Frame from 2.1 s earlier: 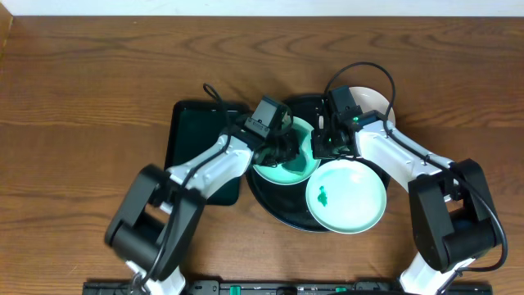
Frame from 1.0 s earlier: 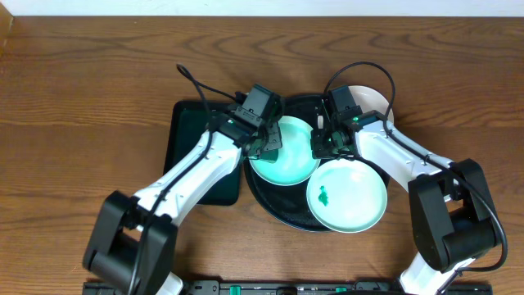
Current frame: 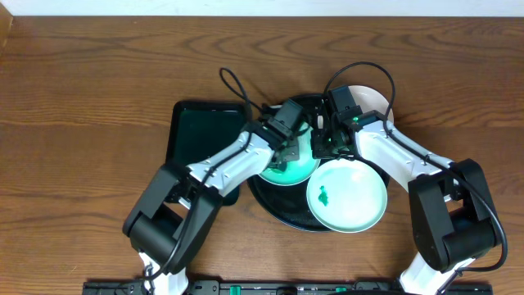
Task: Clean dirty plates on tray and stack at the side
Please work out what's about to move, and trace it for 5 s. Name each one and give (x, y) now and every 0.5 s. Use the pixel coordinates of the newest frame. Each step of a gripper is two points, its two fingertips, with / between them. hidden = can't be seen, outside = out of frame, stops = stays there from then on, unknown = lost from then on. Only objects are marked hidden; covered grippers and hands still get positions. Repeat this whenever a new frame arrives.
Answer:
green sponge: (279, 155) (295, 150) (282, 147) (277, 155) (279, 157) (289, 148) (274, 149) (273, 156) (280, 154) (263, 136) (244, 132)
robot's left gripper: (282, 149)/(284, 149) (293, 143)/(295, 143) (277, 138)/(279, 138) (270, 150)/(272, 150) (283, 154)/(284, 154) (296, 148)/(297, 148) (270, 139)/(271, 139) (271, 150)/(272, 150) (284, 153)/(285, 153) (288, 147)/(290, 146) (213, 130)/(215, 129)

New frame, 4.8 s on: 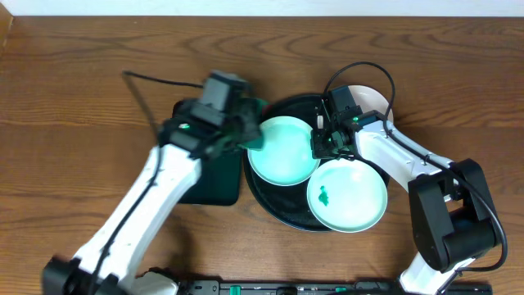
green sponge: (252, 125) (233, 142) (213, 160) (202, 171) stops
robot's left gripper: (249, 122)/(250, 122) (193, 140)/(195, 139) (198, 162)/(200, 161) (189, 167)/(208, 162) (152, 142)/(176, 131) (119, 148)/(148, 128) stops
robot's right gripper: (319, 148)/(319, 148) (319, 148)/(319, 148) (319, 148)/(319, 148) (319, 148)/(319, 148) (316, 149)/(319, 148) (306, 150)/(324, 149) (309, 149)/(321, 148) (312, 148)/(321, 148) (317, 150)/(317, 150) stops

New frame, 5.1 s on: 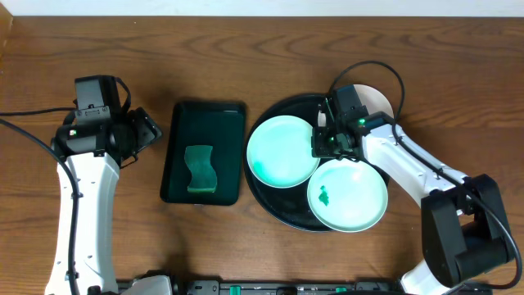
mint green plate: (282, 152) (278, 133) (272, 131) (258, 133) (240, 133) (230, 118) (225, 95) (220, 92) (214, 93) (214, 90) (217, 85)
robot's right gripper: (318, 147)/(318, 147) (315, 128)/(315, 128) (309, 128)/(309, 128) (296, 128)/(296, 128) (276, 127)/(276, 127) (262, 116)/(262, 116) (263, 90)/(263, 90) (257, 90)/(257, 90) (245, 80)/(245, 80) (241, 71)/(241, 71) (242, 69)/(242, 69)

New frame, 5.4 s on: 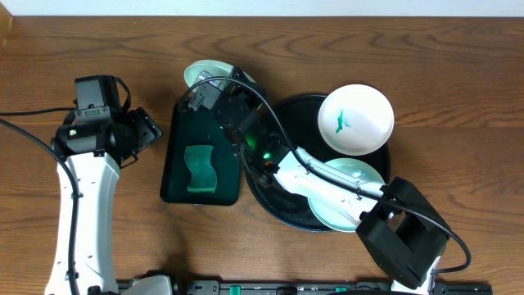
mint green plate: (219, 82) (219, 82) (217, 84) (216, 86) (219, 93) (240, 86) (315, 93) (402, 103) (449, 120) (440, 136) (425, 135)
robot's right gripper: (238, 70)/(238, 70) (238, 70)/(238, 70) (235, 72)/(235, 72) (235, 73)/(235, 73) (246, 84)/(246, 84) (271, 78)/(271, 78) (368, 74)/(368, 74) (475, 114)/(475, 114) (478, 145)/(478, 145) (467, 161)/(467, 161) (451, 158)/(451, 158)

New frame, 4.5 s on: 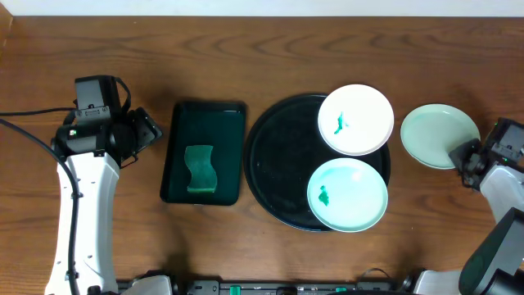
mint green plate: (440, 136) (425, 135) stops
mint plate with green stain: (347, 195) (347, 195) (347, 195) (347, 195) (347, 195) (347, 195) (347, 195) (347, 195) (347, 195) (343, 193) (321, 180)
robot's right gripper: (467, 161)/(467, 161) (451, 158)/(451, 158) (448, 161)/(448, 161) (440, 161)/(441, 162) (433, 157)/(443, 168) (422, 150)/(447, 169) (377, 153)/(415, 164) (369, 177)/(382, 180) (374, 189)/(391, 193) (384, 204)/(384, 204) (353, 183)/(353, 183)

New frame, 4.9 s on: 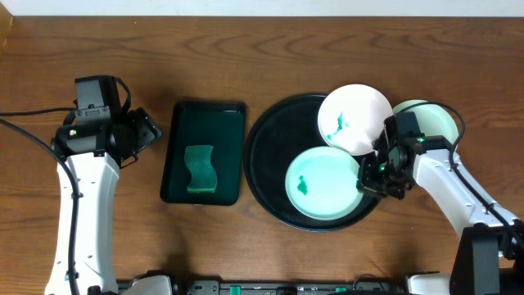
mint plate with green stain: (324, 183) (309, 171) (296, 161) (297, 163) stops
robot's right gripper: (360, 189)/(360, 189) (344, 173)/(344, 173) (331, 169)/(331, 169) (329, 171)/(338, 174) (334, 150)/(353, 152) (335, 152)/(352, 152) (336, 156)/(351, 156) (335, 158)/(351, 158) (325, 158)/(361, 158) (335, 158)/(350, 158) (336, 157)/(348, 157)

